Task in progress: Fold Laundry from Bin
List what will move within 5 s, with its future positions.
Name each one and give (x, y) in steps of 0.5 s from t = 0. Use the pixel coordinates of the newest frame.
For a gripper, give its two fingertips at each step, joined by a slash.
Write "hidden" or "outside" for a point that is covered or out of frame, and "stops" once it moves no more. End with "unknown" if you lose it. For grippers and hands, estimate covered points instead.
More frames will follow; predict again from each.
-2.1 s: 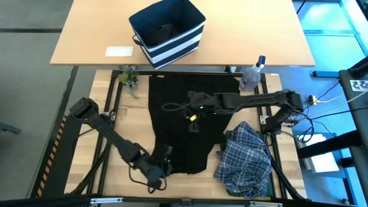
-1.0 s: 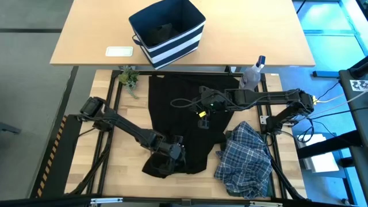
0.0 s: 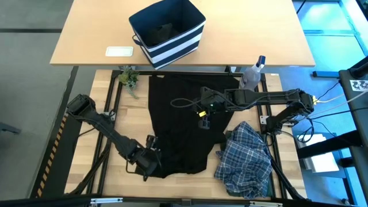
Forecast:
black t-shirt: (187, 120) (187, 120) (187, 120) (187, 120) (187, 120) (187, 120) (187, 120) (187, 120) (187, 120) (183, 119) (179, 118)
robot's left gripper: (158, 150)/(155, 160) (157, 150)/(154, 160) (157, 152)/(157, 152) (167, 142)/(167, 142) (180, 134)/(180, 134) (183, 140)/(181, 143) (171, 139)/(168, 147) (164, 161)/(162, 166) (154, 164)/(153, 169) (122, 143)/(123, 147) (140, 143)/(140, 147)
robot's right gripper: (191, 110)/(191, 109) (190, 111)/(190, 111) (190, 111)/(190, 111) (191, 111)/(191, 110) (193, 109)/(193, 109) (194, 109)/(194, 109) (195, 110)/(195, 109) (194, 115)/(194, 115) (196, 112)/(196, 112) stops

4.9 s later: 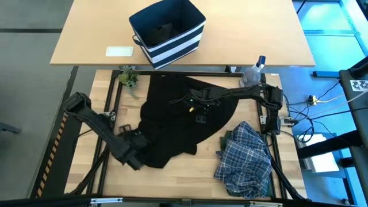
robot's left gripper: (131, 138)/(132, 142) (147, 152)/(148, 156) (131, 140)/(131, 144) (141, 154)/(140, 159) (149, 150)/(149, 154) (153, 147)/(153, 151) (153, 140)/(154, 144) (156, 146)/(156, 150) (156, 146)/(156, 150) (150, 141)/(151, 145) (154, 148)/(154, 152)
robot's right gripper: (197, 110)/(198, 110) (198, 120)/(198, 120) (204, 112)/(204, 112) (209, 114)/(209, 114) (197, 124)/(197, 123) (186, 138)/(185, 132) (187, 142)/(186, 136) (187, 147)/(186, 142) (193, 163)/(190, 158) (197, 173)/(195, 167) (193, 165)/(191, 159)

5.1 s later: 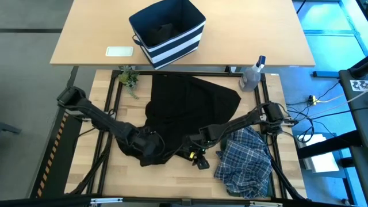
robot's left gripper: (155, 148)/(156, 153) (159, 140)/(160, 148) (163, 142)/(163, 146) (166, 162)/(166, 162) (165, 181)/(164, 183) (167, 166)/(165, 170) (168, 160)/(166, 163) (166, 153)/(165, 157) (167, 156)/(166, 159) (170, 162)/(169, 165) (173, 173)/(171, 177)
robot's right gripper: (193, 165)/(190, 160) (192, 165)/(190, 159) (193, 154)/(191, 148) (195, 146)/(194, 139) (193, 146)/(192, 139) (192, 145)/(191, 138) (191, 137)/(191, 135) (190, 133)/(190, 133) (188, 129)/(188, 129) (188, 121)/(188, 121) (187, 116)/(187, 116)

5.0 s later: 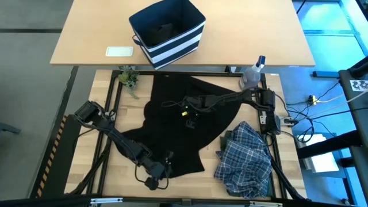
robot's left gripper: (173, 173)/(171, 177) (169, 168)/(167, 171) (163, 149)/(163, 153) (164, 145)/(164, 149) (165, 141)/(165, 144) (164, 141)/(165, 144) (164, 141)/(165, 144) (164, 139)/(164, 143) (164, 136)/(164, 140) (164, 138)/(164, 141) (162, 144)/(163, 148)
robot's right gripper: (187, 116)/(187, 116) (190, 113)/(190, 113) (183, 127)/(183, 125) (176, 147)/(175, 142) (177, 155)/(177, 150) (177, 153)/(176, 148) (178, 152)/(178, 149) (178, 155)/(178, 155) (189, 184)/(189, 184) (194, 198)/(193, 197) (193, 197)/(192, 189)

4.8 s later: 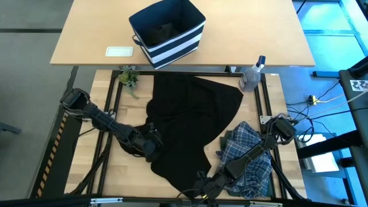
robot's left gripper: (163, 141)/(163, 145) (163, 144)/(163, 148) (157, 140)/(157, 143) (151, 133)/(152, 136) (149, 132)/(150, 135) (141, 125)/(142, 129) (128, 114)/(129, 116) (146, 131)/(147, 135) (142, 140)/(142, 144) (141, 143)/(141, 149) (140, 135)/(140, 144)
robot's right gripper: (196, 203)/(194, 196) (188, 172)/(189, 166) (186, 171)/(186, 168) (196, 176)/(196, 175) (206, 190)/(206, 190) stops

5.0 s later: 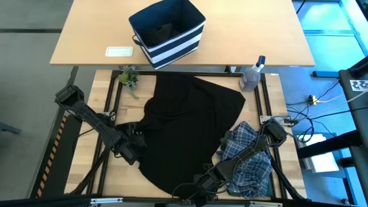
robot's left gripper: (140, 135)/(140, 144) (140, 135)/(140, 144) (142, 131)/(143, 135) (136, 111)/(136, 111) (145, 111)/(145, 112) (145, 114)/(145, 115) (147, 124)/(147, 124) (149, 125)/(149, 125) (152, 128)/(152, 128) (152, 133)/(152, 133) (160, 157)/(160, 157)
robot's right gripper: (205, 188)/(205, 187) (204, 188)/(204, 188) (204, 188)/(204, 188) (204, 188)/(204, 188) (200, 189)/(200, 188) (186, 173)/(185, 167) (157, 140)/(158, 131) (155, 130)/(157, 122) (158, 129)/(160, 123) (162, 134)/(162, 134) (176, 149)/(176, 149)

